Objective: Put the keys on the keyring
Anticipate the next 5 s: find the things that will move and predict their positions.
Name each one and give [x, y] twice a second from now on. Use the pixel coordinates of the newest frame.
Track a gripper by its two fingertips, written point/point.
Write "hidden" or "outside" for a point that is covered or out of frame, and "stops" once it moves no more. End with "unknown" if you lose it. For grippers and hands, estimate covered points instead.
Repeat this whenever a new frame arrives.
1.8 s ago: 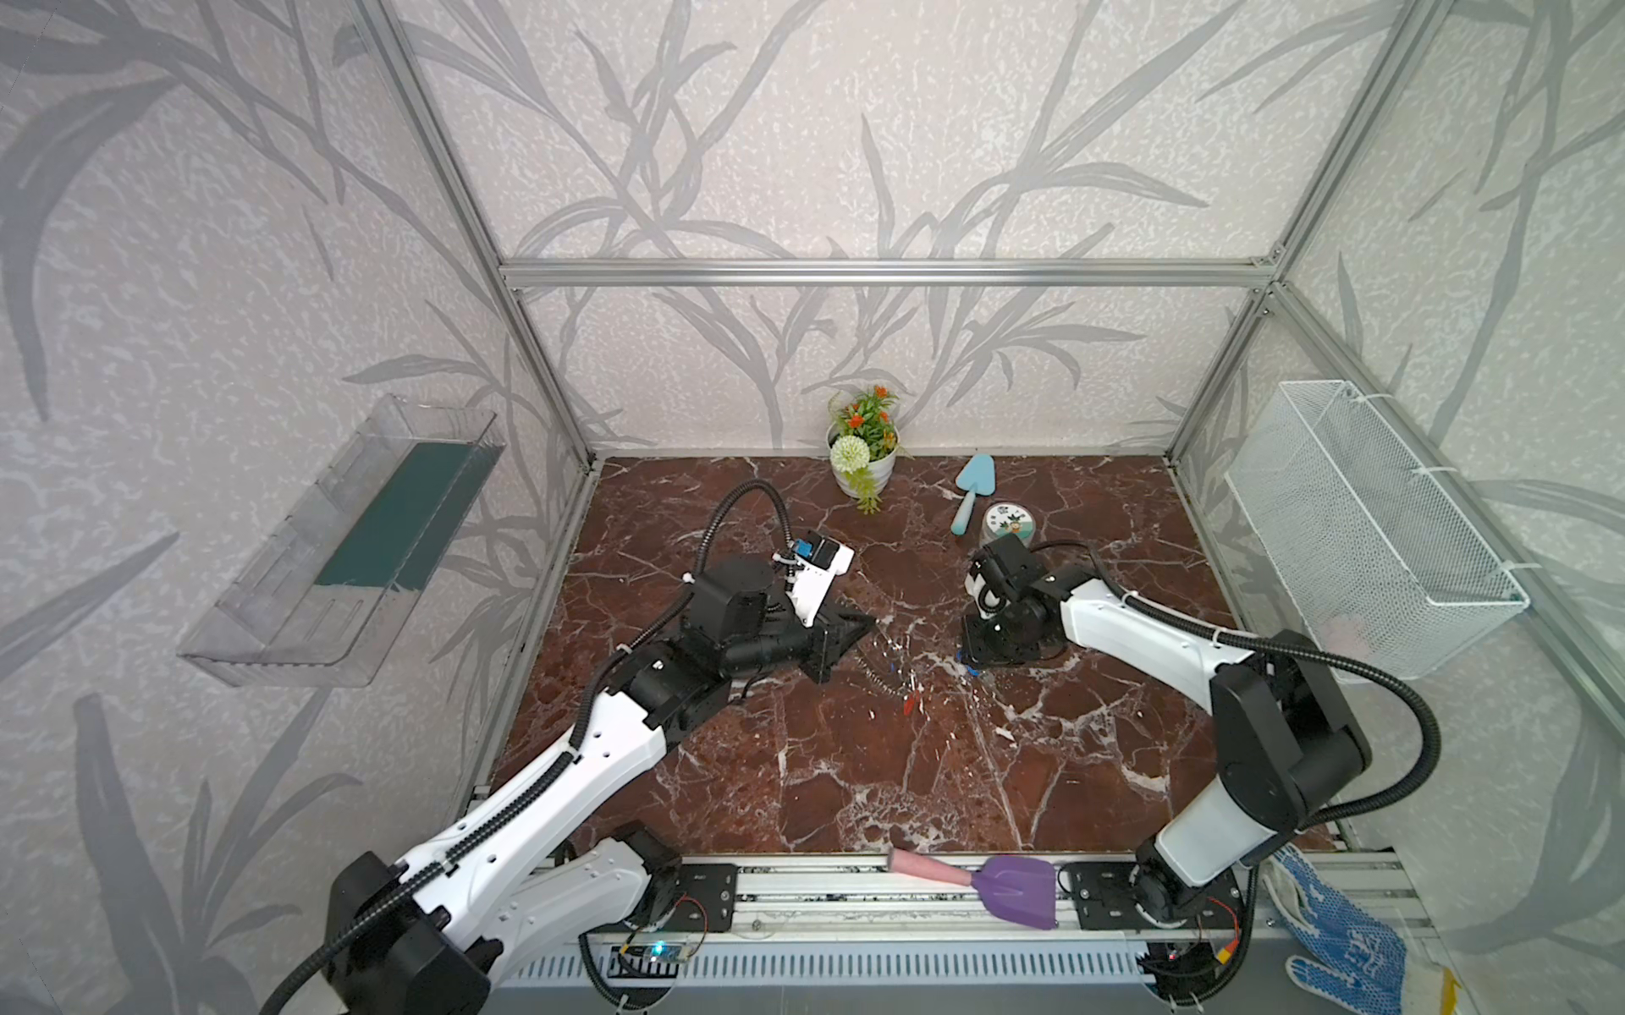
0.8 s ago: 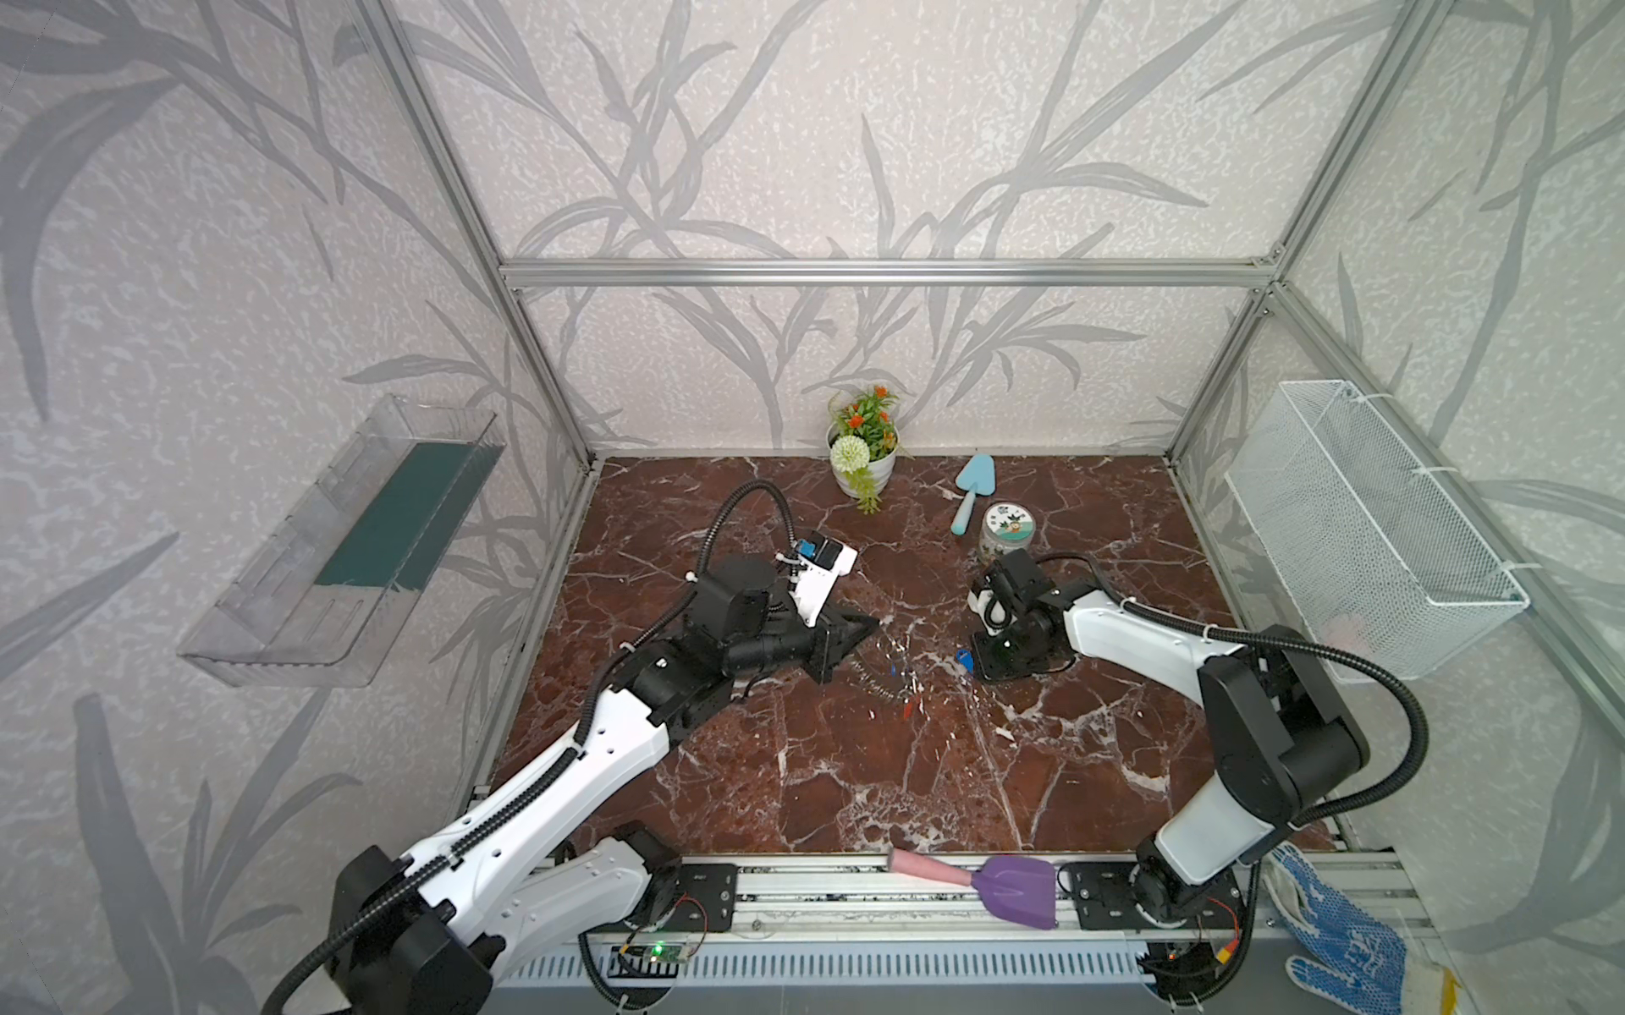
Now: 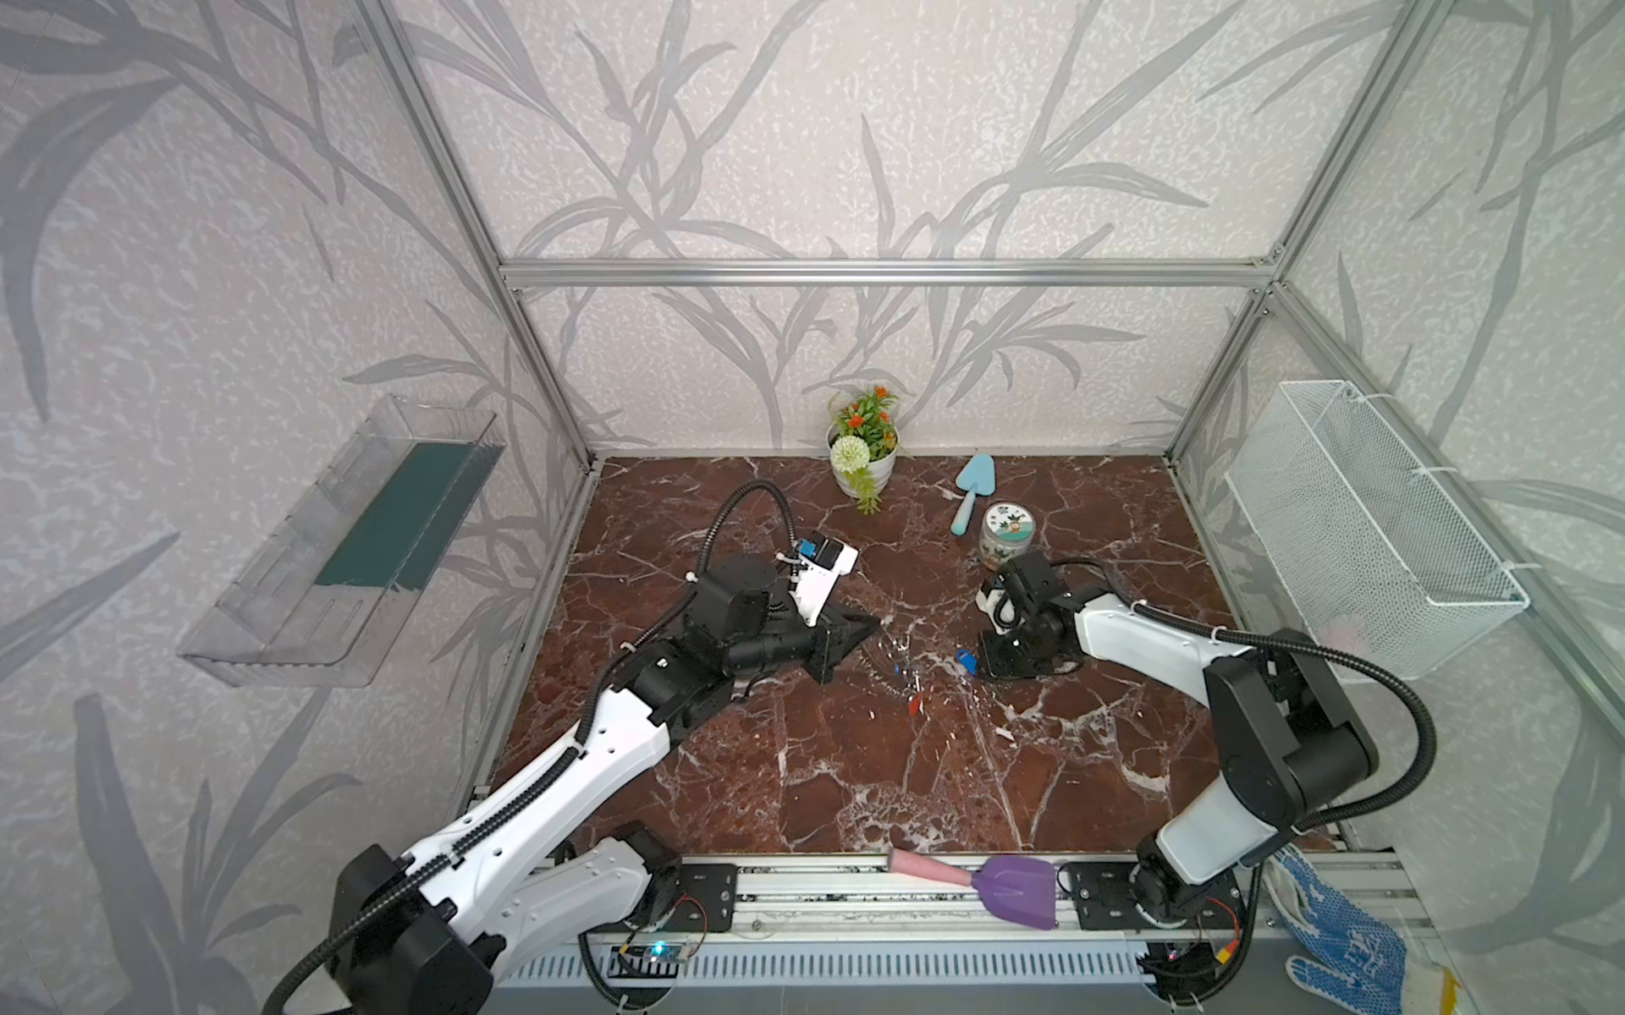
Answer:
blue-headed key: [965, 662] [967, 662] hidden [929, 614] [922, 620] [913, 630] [906, 637] stops
right gripper: [975, 662]/[980, 672] [977, 664]/[982, 674] [972, 652]/[975, 658] [946, 619]/[946, 624] [931, 609]/[931, 614] [920, 613]/[920, 618] [911, 619]/[911, 624] stops

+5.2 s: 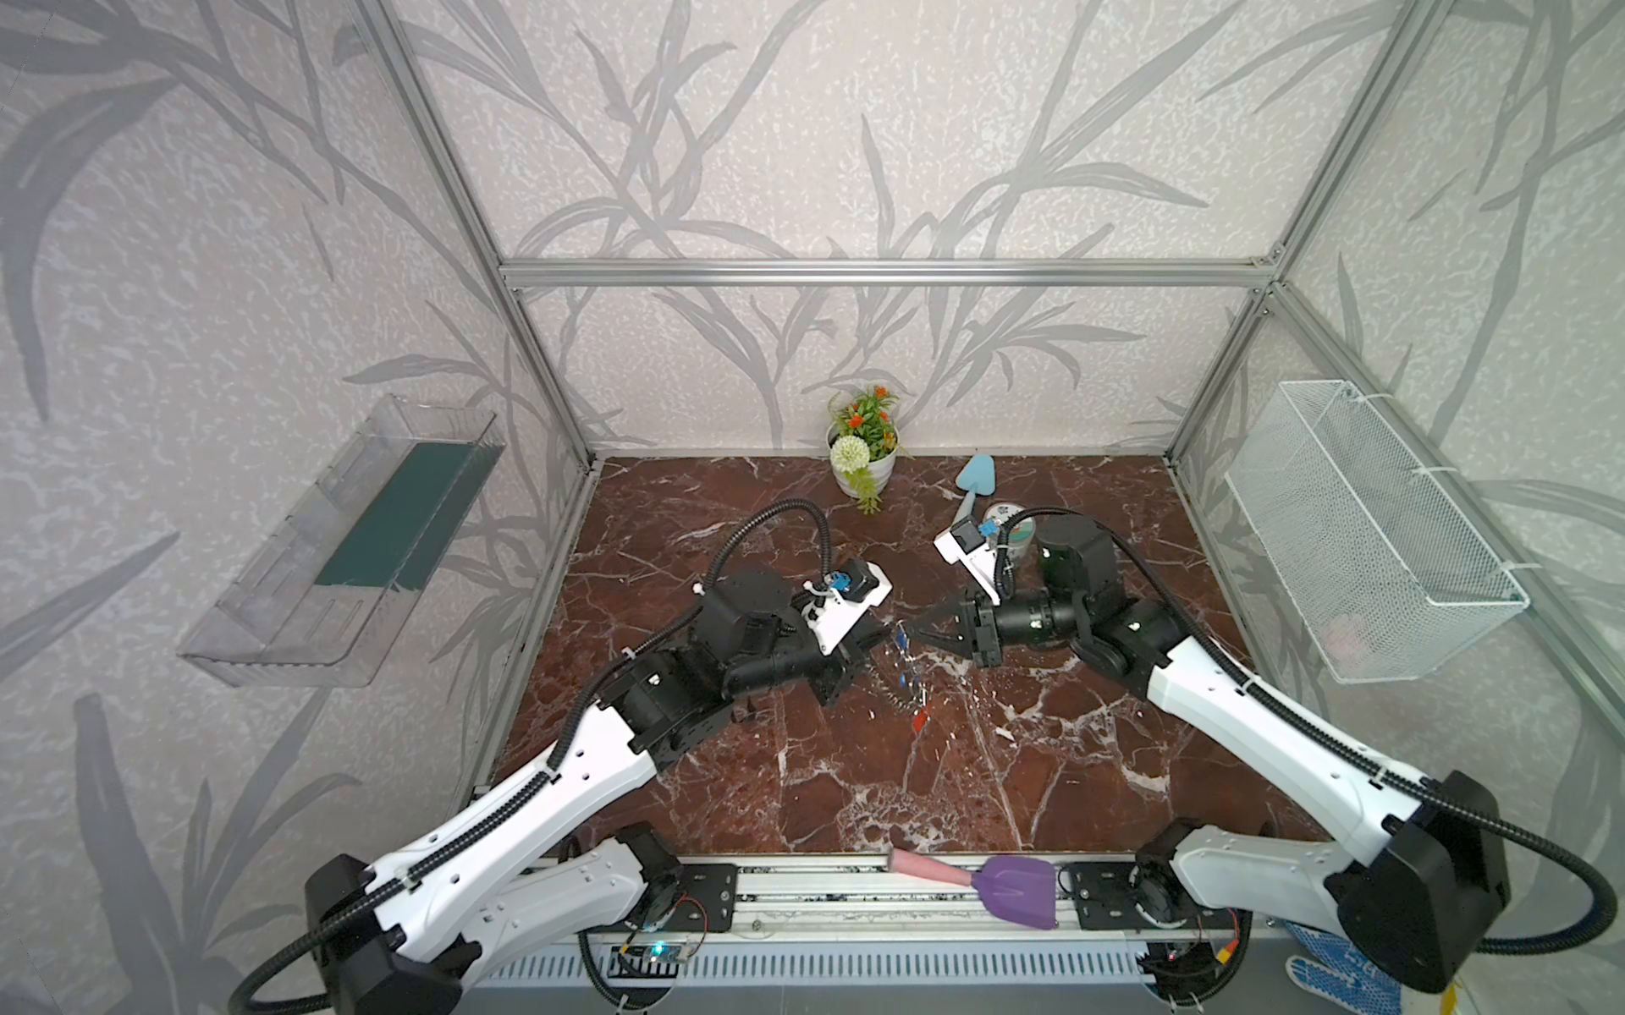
metal keyring with red tag: [899, 675] [892, 671] [899, 660] [932, 645] [942, 645] [957, 612] [960, 612] [937, 603] [931, 601] [955, 599] [947, 601]
blue-headed key: [899, 637] [905, 636] [924, 629] [957, 617] [962, 614] [955, 589] stops
left gripper: [891, 624]/[889, 629] [901, 616]/[898, 621] [920, 603]/[918, 608] [945, 591]/[942, 596] [955, 584]/[952, 589] [950, 561]/[947, 566] [947, 553]/[947, 558] stops
right gripper: [901, 619]/[901, 624] [907, 619]/[907, 624] [946, 597]/[944, 606] [1021, 551]/[1013, 566] [1006, 528]/[998, 548] [980, 535]/[978, 558] [952, 540]/[952, 563] [955, 539]/[957, 556] stops

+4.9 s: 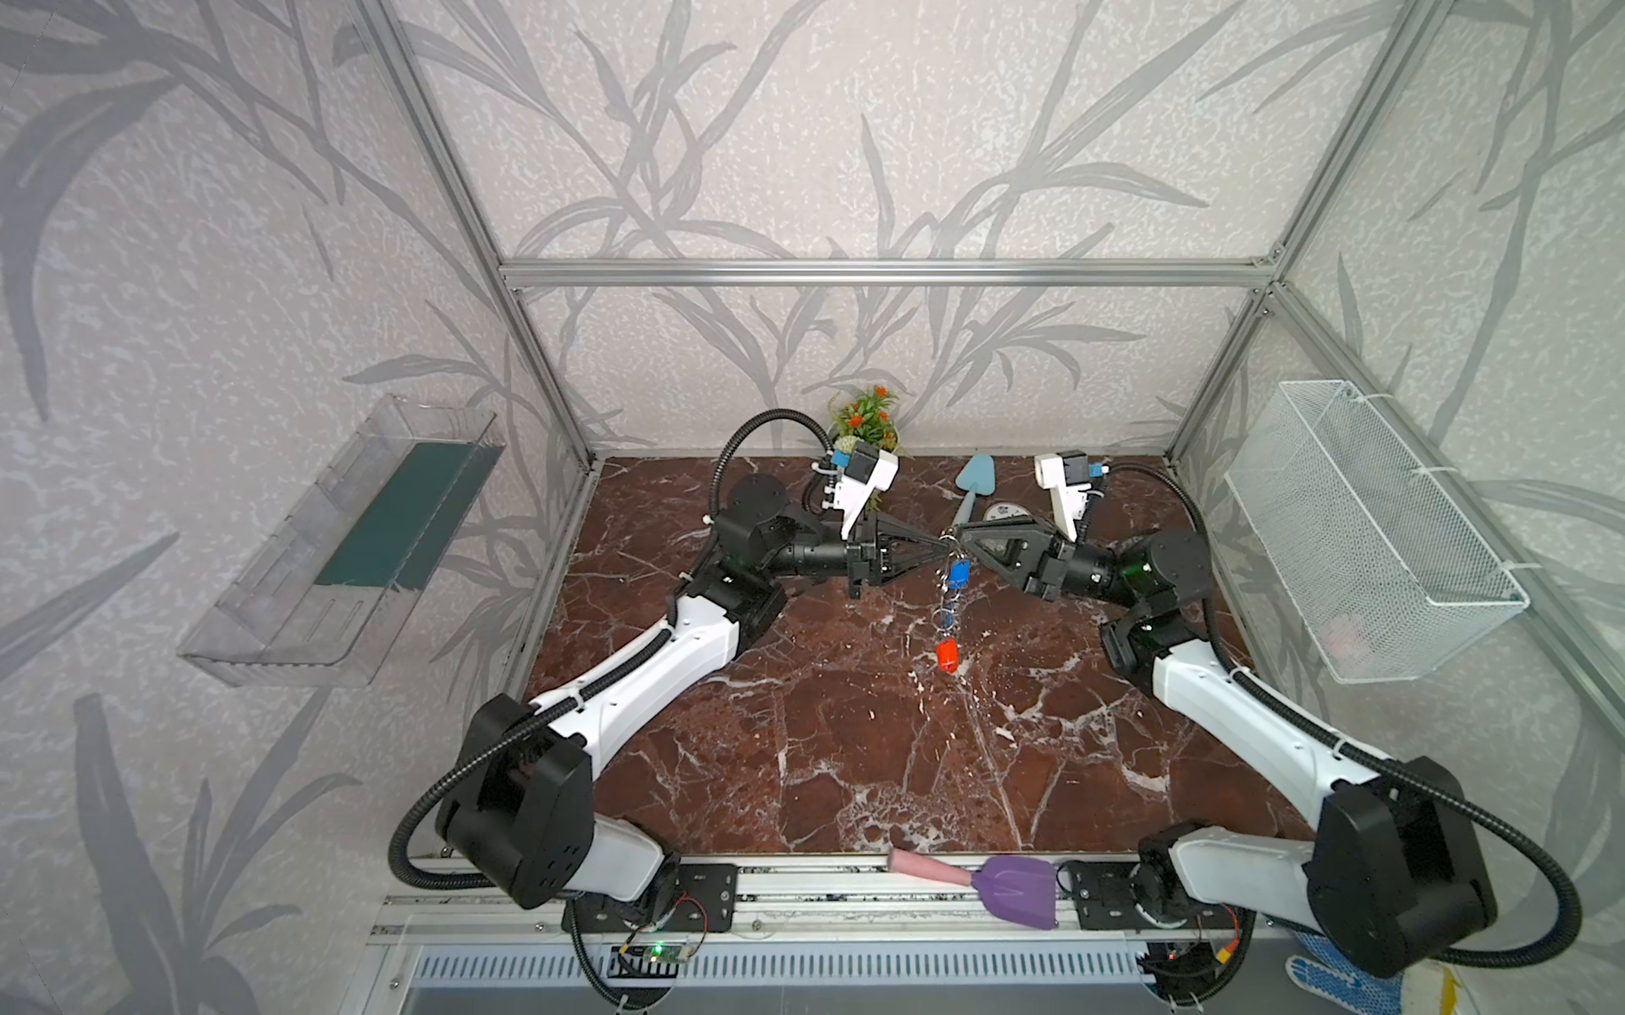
metal keyring with red tag: [947, 601] [949, 601] [949, 600] [942, 596] [925, 598] [917, 612] [919, 620] [922, 627] stops
blue-headed key: [957, 579] [959, 579] [959, 578] [955, 577] [948, 583] [942, 591] [942, 597] [942, 601] [942, 601] [942, 601] [928, 605]
left gripper: [947, 540]/[947, 546] [949, 540]/[949, 546] [950, 540]/[950, 545] [948, 538]/[948, 543] [941, 543]/[941, 548] [929, 561]/[929, 568] [928, 564]/[926, 570] [928, 566]/[925, 571] [932, 566]/[929, 571] [932, 566]/[929, 571] [920, 576]/[917, 581]
right gripper: [957, 533]/[957, 543] [956, 534]/[956, 545] [954, 535]/[954, 546] [950, 537]/[950, 547] [943, 543]/[943, 553] [937, 553]/[937, 561] [934, 562]/[934, 568] [932, 568]/[932, 573] [932, 568]/[932, 573] [932, 568]/[932, 573] [949, 549]/[949, 570]

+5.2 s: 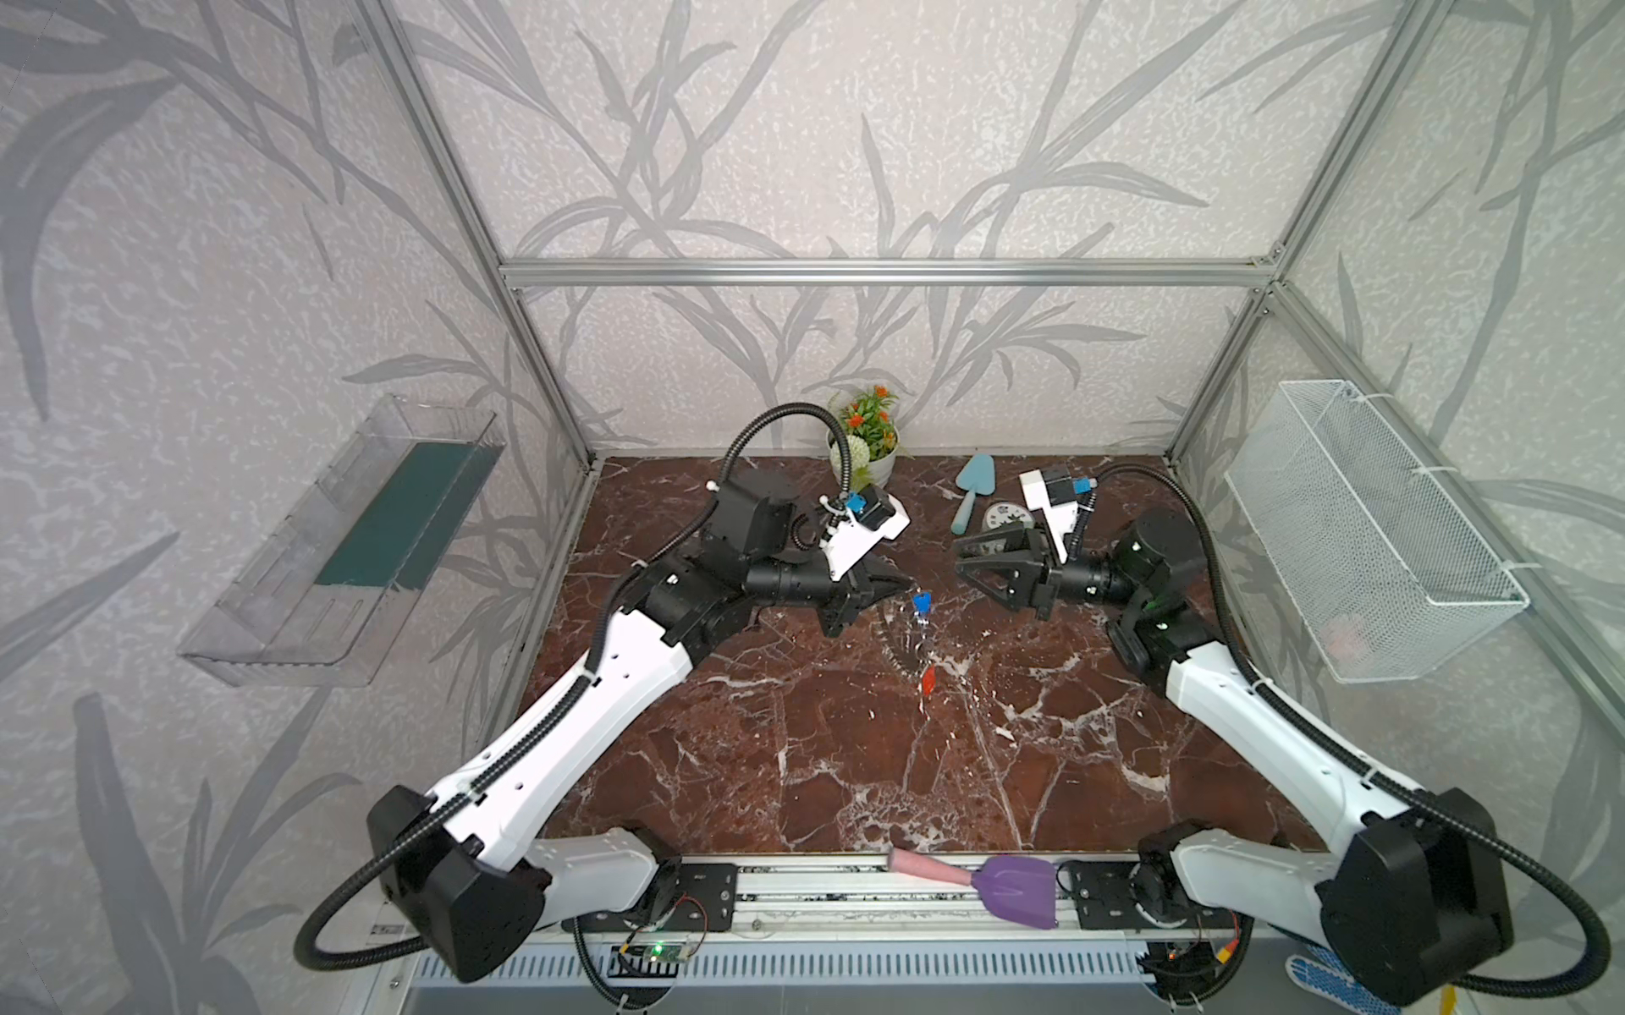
metal keyring with red tag: [914, 637] [928, 620] [932, 614] [923, 607] [917, 606] [920, 614] [931, 621] [944, 619] [950, 617] [947, 617] [934, 610]
blue-headed key: [922, 606] [935, 587] [942, 578] [940, 578] [938, 583] [944, 588] stops
left gripper: [914, 581]/[911, 586] [928, 561]/[925, 566] [935, 549]/[933, 554] [939, 544]/[936, 549] [941, 543]/[938, 548] [944, 550]/[941, 555] [952, 557]/[949, 562] [955, 557]/[952, 562] [955, 554]/[952, 559] [953, 552]/[951, 557] [922, 537]/[919, 550]

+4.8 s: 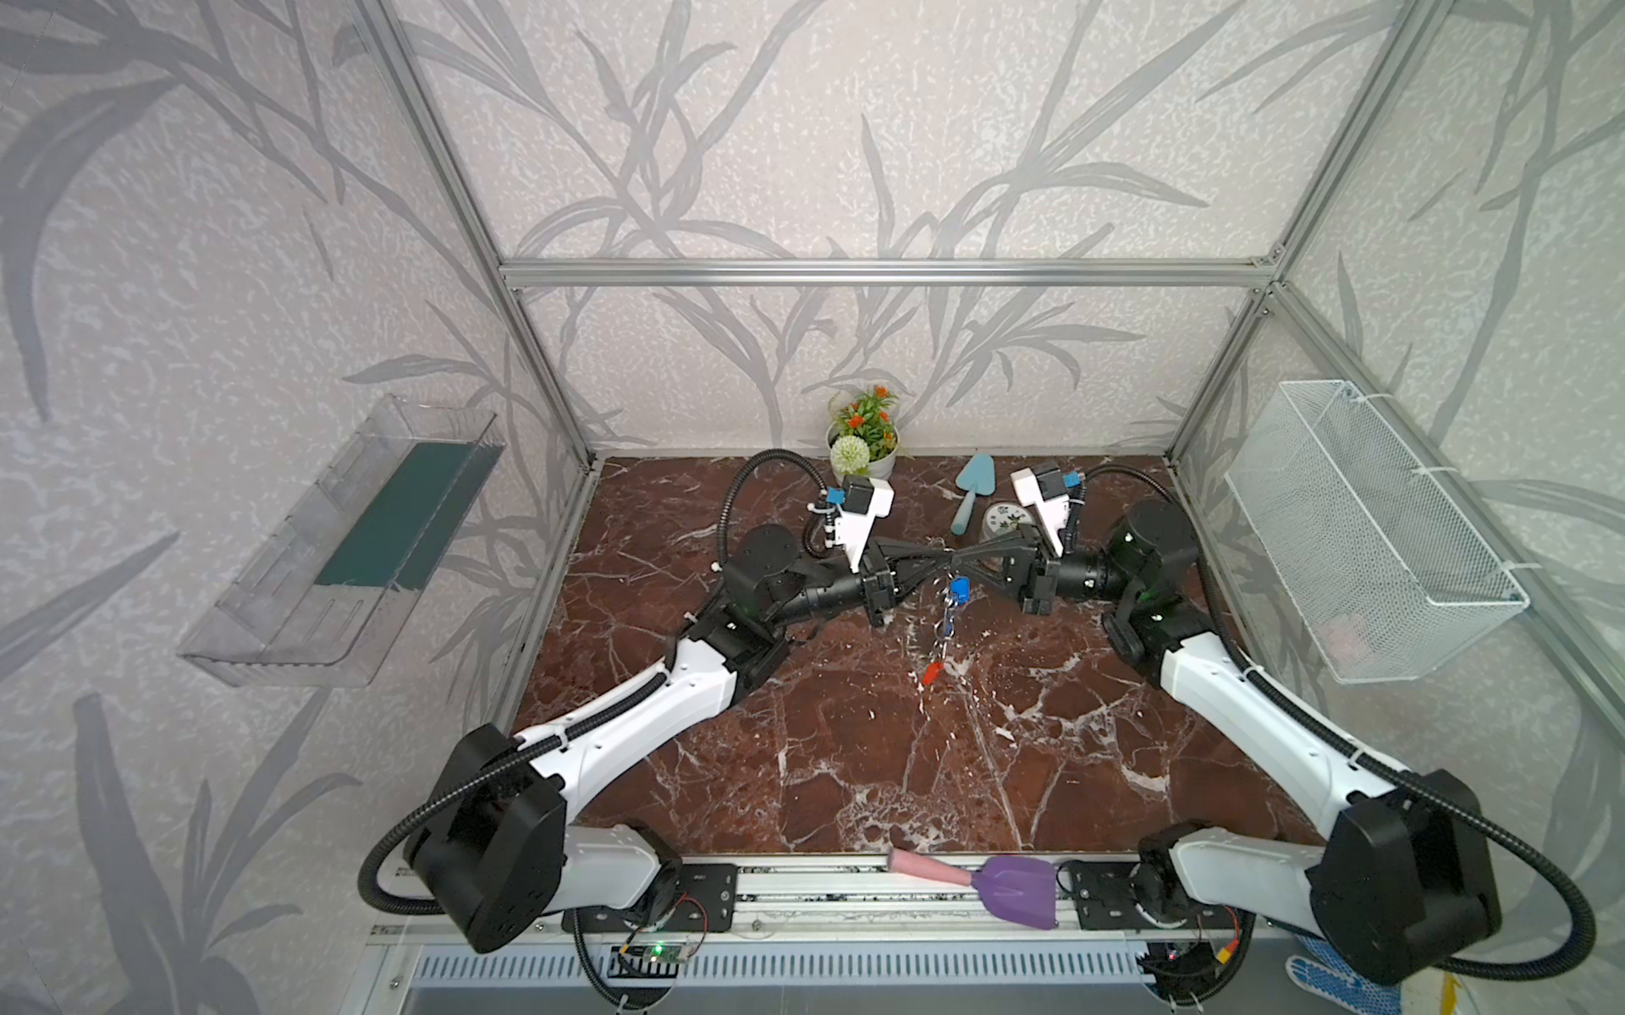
metal keyring with red tag: [942, 617] [922, 599] [909, 634] [909, 635] [909, 636] [909, 637] [909, 641] [909, 645] [928, 628] [929, 619] [901, 622]
blue-headed key: [960, 591] [950, 586] [927, 619] [927, 620] [927, 621] [927, 622] [923, 622] [919, 622] [936, 596] [932, 586] [924, 589]
left gripper: [952, 551]/[950, 556] [876, 518]/[873, 540] [881, 573]/[878, 586] [895, 576]/[891, 588] [908, 579]/[904, 590] [922, 581]/[917, 591] [919, 585]/[915, 593] [917, 589]/[914, 594] [929, 565]/[927, 571] [942, 548]/[939, 553] [950, 548]/[947, 553]
right gripper: [952, 551]/[952, 558] [939, 553]/[939, 561] [922, 589]/[922, 594] [921, 589]/[921, 594] [920, 589]/[920, 594] [919, 589]/[919, 594] [937, 575]/[936, 590] [955, 561]/[952, 586] [942, 565]/[944, 582] stops

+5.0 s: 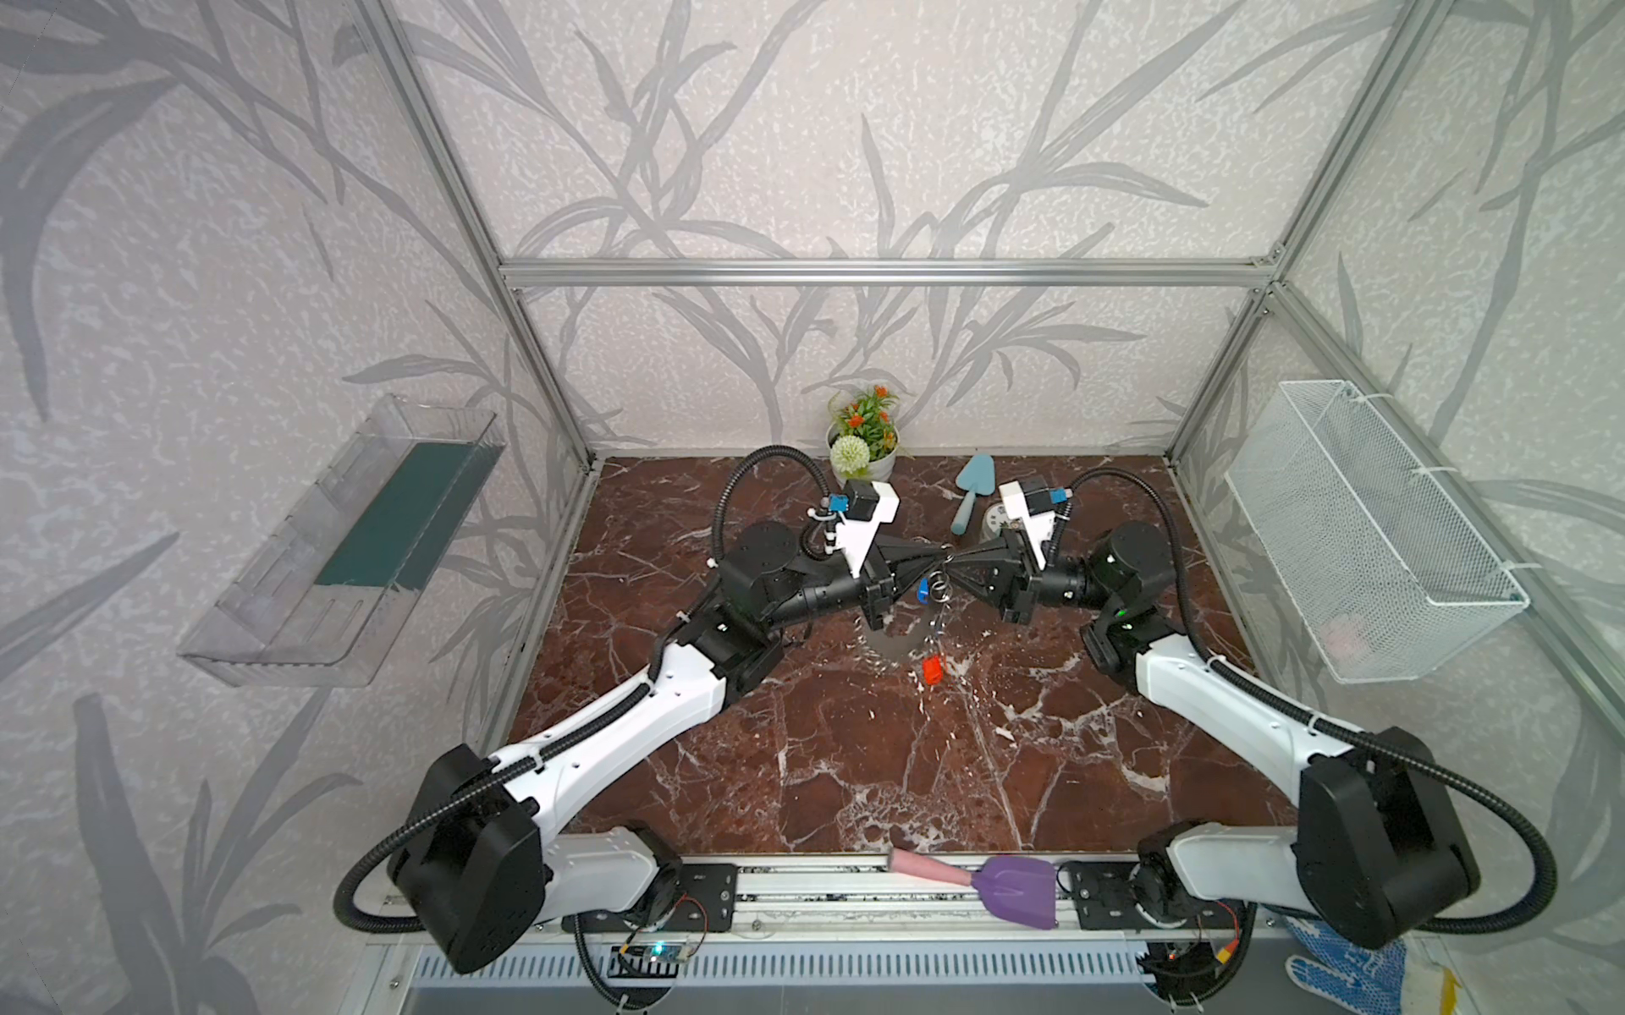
metal keyring with red tag: [901, 622] [917, 604] [929, 613] [972, 613] [954, 617] [931, 618] [926, 627] [920, 639] [917, 651] [925, 646] [929, 640]
blue-headed key: [924, 589] [947, 591] [952, 589] [965, 590] [963, 587] [954, 594] [951, 606] [945, 619] stops
left gripper: [950, 548]/[947, 553] [952, 546]/[950, 551] [952, 553]/[950, 558] [957, 556]/[955, 561] [955, 557]/[953, 562] [938, 562]/[935, 568] [904, 569]/[899, 581] [920, 584]/[915, 594] [930, 594]/[925, 601] stops
right gripper: [942, 563]/[942, 571] [939, 563]/[939, 571] [980, 540]/[980, 559] [961, 545]/[964, 563] [955, 553]/[957, 564] [943, 562]/[945, 570] [936, 572]/[936, 579] [934, 587]/[934, 595] stops

